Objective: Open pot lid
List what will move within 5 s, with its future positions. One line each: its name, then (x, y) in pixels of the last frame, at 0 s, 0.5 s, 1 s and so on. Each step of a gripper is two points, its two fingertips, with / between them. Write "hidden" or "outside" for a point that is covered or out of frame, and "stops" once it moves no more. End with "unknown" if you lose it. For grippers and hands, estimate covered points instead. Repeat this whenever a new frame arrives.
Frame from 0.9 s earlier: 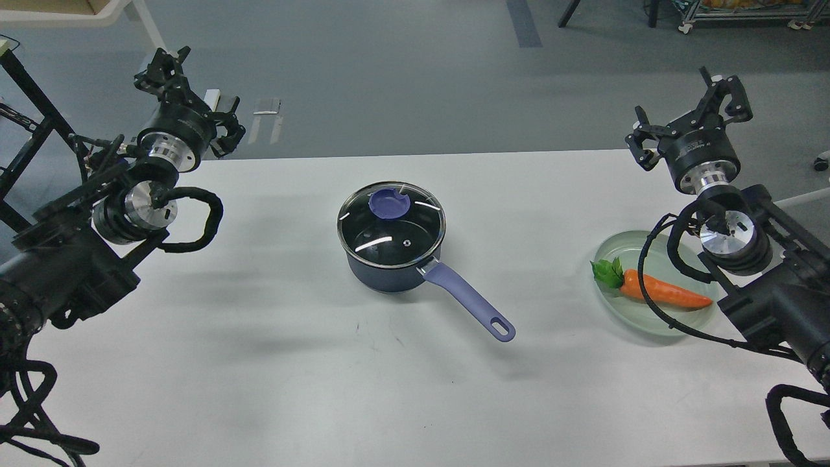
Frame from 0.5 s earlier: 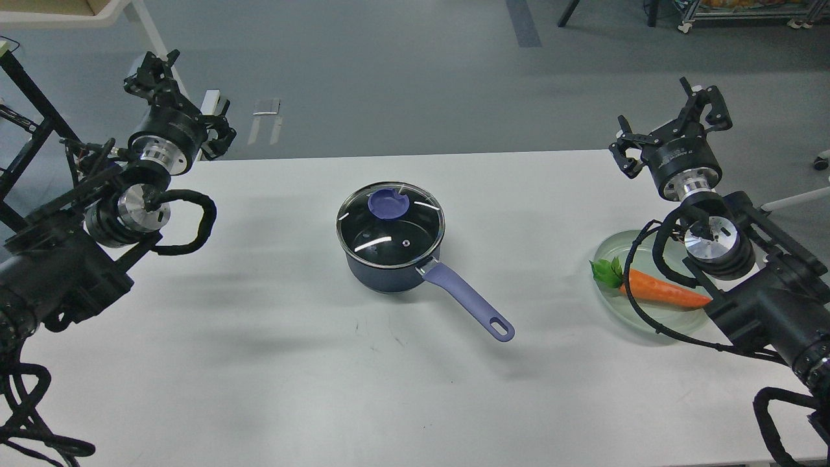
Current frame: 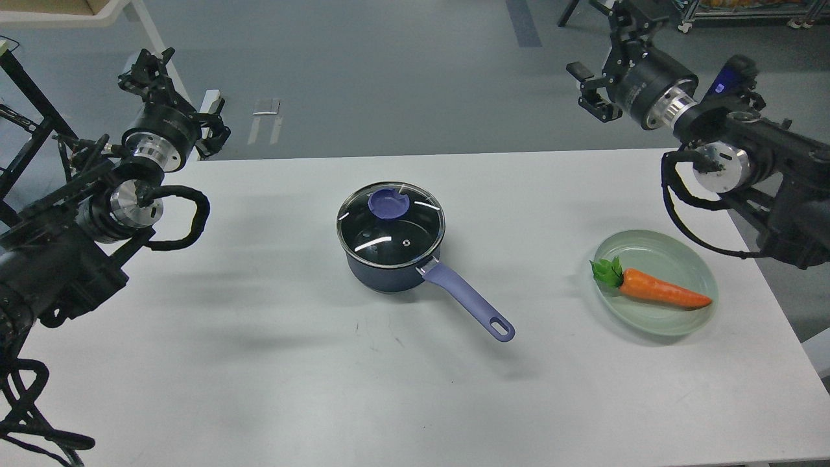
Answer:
robot's left gripper: (166, 51)/(213, 97) (141, 36)/(191, 83) (133, 32)/(183, 80) (136, 30)/(186, 80) (194, 23)/(231, 79) (358, 77)/(341, 112) (429, 214)/(395, 184) (407, 214)/(372, 186) (406, 225)/(372, 196) (402, 222)/(369, 195) (402, 228)/(378, 206)
robot's right gripper: (583, 0)/(565, 62) (430, 176)/(472, 173) (429, 298)/(460, 276) (432, 308)/(451, 293) (438, 303)/(448, 295) stops

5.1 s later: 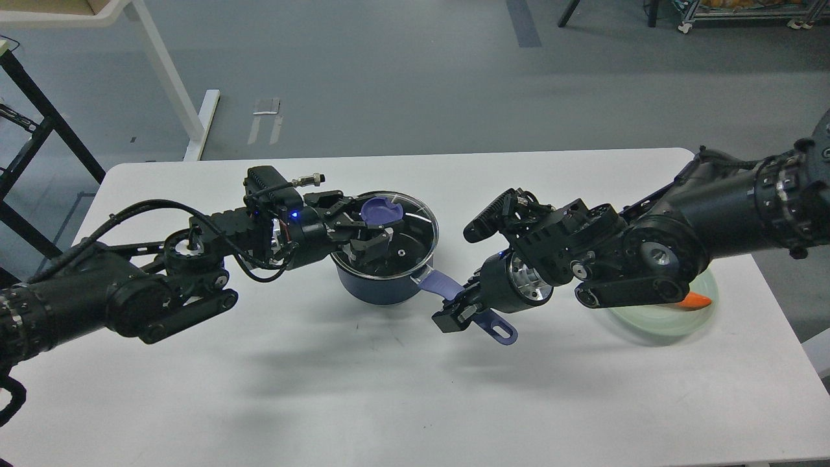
glass lid with blue knob: (384, 233) (384, 233) (301, 179) (221, 222) (199, 269) (197, 274) stops
robot's left gripper: (401, 225)/(379, 205) (398, 222)/(381, 206) (327, 149)/(306, 139) (200, 220)/(178, 213) (202, 255)/(179, 249) (206, 260)/(168, 251) (195, 240)/(153, 236) (186, 219)/(143, 216) (142, 123)/(113, 150) (125, 70)/(135, 119) (160, 75)/(201, 119)
robot's right gripper: (441, 307)/(447, 301) (440, 307)/(446, 300) (441, 304)/(447, 297) (440, 304)/(447, 297) (442, 303)/(449, 296) (441, 304)/(448, 297) (438, 308)/(451, 294) (433, 318)/(463, 288) (437, 219)/(477, 205) (564, 79)/(576, 118) (654, 54)/(615, 106)

